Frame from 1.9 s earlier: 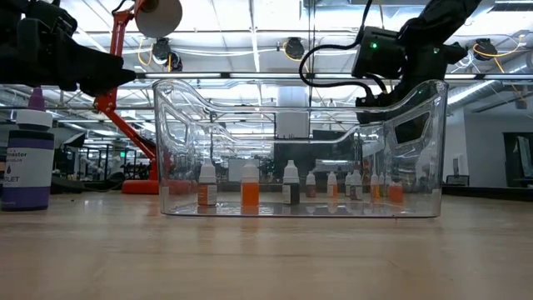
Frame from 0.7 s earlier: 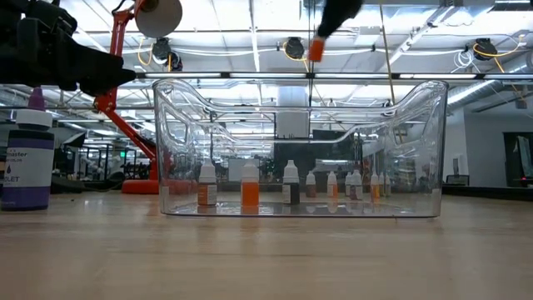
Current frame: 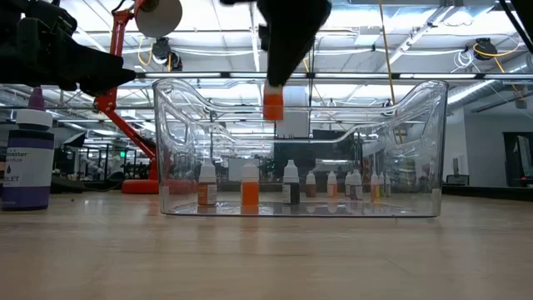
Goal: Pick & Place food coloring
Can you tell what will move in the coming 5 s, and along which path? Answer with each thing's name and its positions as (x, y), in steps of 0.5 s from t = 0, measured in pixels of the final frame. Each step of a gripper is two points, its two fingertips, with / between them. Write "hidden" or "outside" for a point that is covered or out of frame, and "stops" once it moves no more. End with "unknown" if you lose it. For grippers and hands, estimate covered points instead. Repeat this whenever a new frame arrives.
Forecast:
orange dye bottle: (273, 96) (259, 140) (254, 173) (253, 184) stops
robot's right gripper: (275, 91)/(275, 93) (256, 131)/(255, 132) (256, 169)/(255, 170) (253, 176)/(251, 177) (260, 144)/(257, 151) (311, 38)/(311, 42) (350, 124)/(352, 125) (352, 162)/(353, 163) (350, 169)/(351, 170) stops

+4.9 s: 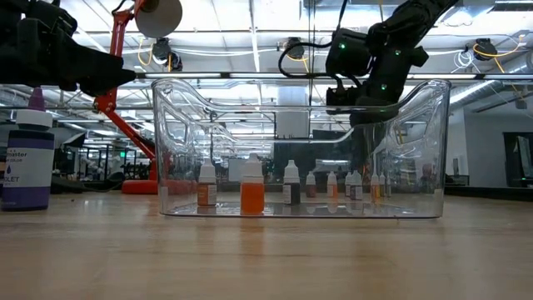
small purple dye bottle: (356, 186) (356, 186) (356, 186) (358, 186) (359, 187) (359, 187) (359, 187) (359, 187) (359, 187) (357, 186) (335, 100)
robot's right gripper: (351, 168)/(351, 168) (356, 170)/(351, 169) (352, 169)/(346, 167) (355, 179)/(350, 177) (357, 180)/(352, 178) (360, 183)/(356, 182) (364, 188)/(360, 187) (357, 185)/(352, 183) (356, 185)/(352, 183) (354, 184)/(352, 183) (335, 107)/(334, 107)

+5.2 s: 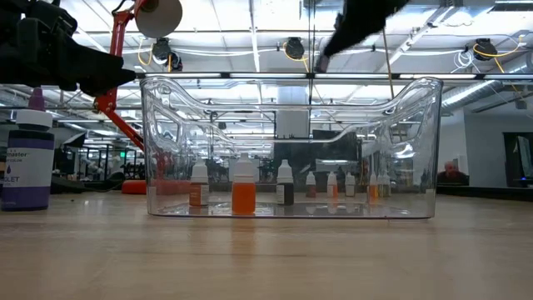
orange dye bottle: (243, 185) (243, 185) (243, 185) (248, 185) (255, 185) stops
small purple dye bottle: (325, 57) (310, 96) (296, 136) (288, 165) (285, 174) (278, 178) (278, 183) (274, 182) stops
clear plastic bin: (291, 152) (291, 152) (291, 152) (297, 151) (305, 151) stops
black dye bottle: (285, 183) (285, 183) (285, 183) (289, 183) (295, 183) stops
robot's right gripper: (322, 56)/(321, 57) (277, 62)/(274, 64) (283, 150)/(278, 150) (284, 165)/(279, 165) (280, 170)/(276, 169) (272, 173)/(268, 172) (277, 184)/(270, 182) (271, 179)/(264, 177) (273, 179)/(262, 177) (279, 117)/(268, 122) (331, 40)/(331, 41)

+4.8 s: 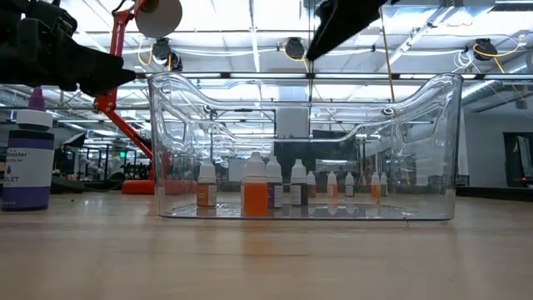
green dye bottle: (383, 185) (383, 185) (383, 185) (383, 185) (383, 185) (383, 185) (383, 185) (382, 175) (380, 162) (340, 94) (309, 50)
robot's right gripper: (312, 56)/(306, 59) (372, 76)/(376, 75) (379, 142)/(387, 143) (391, 165)/(398, 164) (384, 170)/(391, 170) (380, 180)/(387, 179) (381, 181)/(387, 180) (377, 178)/(380, 178) (374, 150)/(375, 150) (349, 50)/(349, 51) (305, 43)/(305, 45)

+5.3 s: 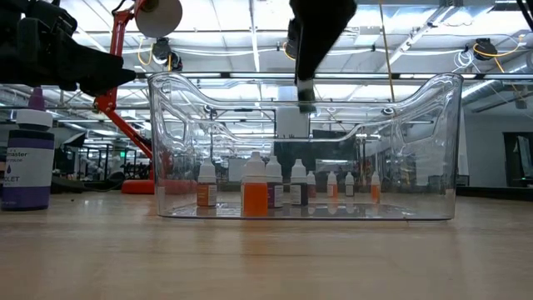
green dye bottle: (306, 90) (309, 141) (310, 175) (308, 183) stops
robot's right gripper: (302, 83)/(301, 84) (313, 146)/(312, 145) (308, 168)/(307, 168) (303, 177)/(302, 176) (310, 182)/(308, 178) (312, 96)/(311, 101) (366, 105)/(369, 104) (371, 155)/(377, 154) (373, 171)/(379, 169) (370, 176)/(376, 175) (369, 180)/(375, 179)

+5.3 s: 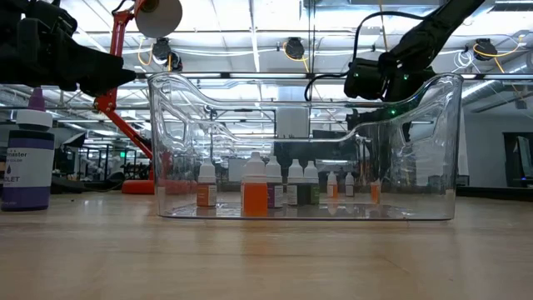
yellow-labelled dye bottle: (375, 187) (375, 187) (373, 163) (352, 115) (307, 89) (262, 62) (293, 136) (299, 180) (292, 183) stops
robot's right gripper: (370, 180)/(376, 179) (371, 179)/(373, 179) (377, 171)/(378, 170) (344, 63)/(344, 65) outside (258, 51)/(258, 54) (294, 126)/(292, 128) (291, 177)/(289, 176) (282, 168)/(280, 168) (287, 169)/(283, 169) (299, 105)/(296, 110)

